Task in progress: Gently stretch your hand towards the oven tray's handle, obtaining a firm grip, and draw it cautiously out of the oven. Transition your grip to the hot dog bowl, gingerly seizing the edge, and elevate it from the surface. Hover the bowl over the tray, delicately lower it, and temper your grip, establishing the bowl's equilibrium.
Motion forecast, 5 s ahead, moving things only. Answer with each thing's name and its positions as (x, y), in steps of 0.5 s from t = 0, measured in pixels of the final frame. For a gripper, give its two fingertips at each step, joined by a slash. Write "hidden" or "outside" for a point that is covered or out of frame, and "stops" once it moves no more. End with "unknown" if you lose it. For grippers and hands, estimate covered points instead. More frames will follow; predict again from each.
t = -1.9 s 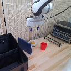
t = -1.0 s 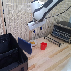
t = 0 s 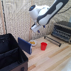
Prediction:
dark metal oven tray: (66, 32) (66, 32) (66, 32) (66, 32) (66, 32) (66, 32) (66, 32) (66, 32) (66, 32) (65, 32) (64, 32)
gripper: (44, 27)/(39, 32) (46, 27)/(42, 32) (48, 27)/(44, 32) (51, 28)/(48, 33) (54, 29)/(51, 34) (56, 30)/(53, 34) (59, 30)/(56, 34) (61, 30)/(58, 34) (62, 31)/(60, 34) (61, 32)/(61, 32) (58, 33)/(58, 34)

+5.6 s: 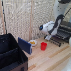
gripper: (55, 35)/(55, 35) (55, 34)/(53, 38) (53, 29)/(51, 34) (51, 28)/(48, 33) (51, 28)/(47, 32) (50, 26)/(45, 30) (47, 27)/(41, 29) (44, 30)/(38, 31) (42, 35)/(36, 36) (41, 39)/(35, 40) (41, 43)/(35, 43)

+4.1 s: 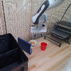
white bowl with food: (33, 43) (33, 43) (33, 43) (33, 43) (34, 43) (35, 39) (36, 35) (39, 28) (42, 24) (47, 22) (52, 23)
gripper: (42, 36)/(36, 37) (41, 40)/(36, 41) (41, 43)/(35, 43) (41, 43)/(36, 43) (40, 43)/(37, 43) (38, 42)/(38, 42) (41, 35)/(40, 35) (43, 28)/(43, 28) (46, 24)/(46, 24) (51, 22)/(51, 22) (56, 23)/(56, 23)

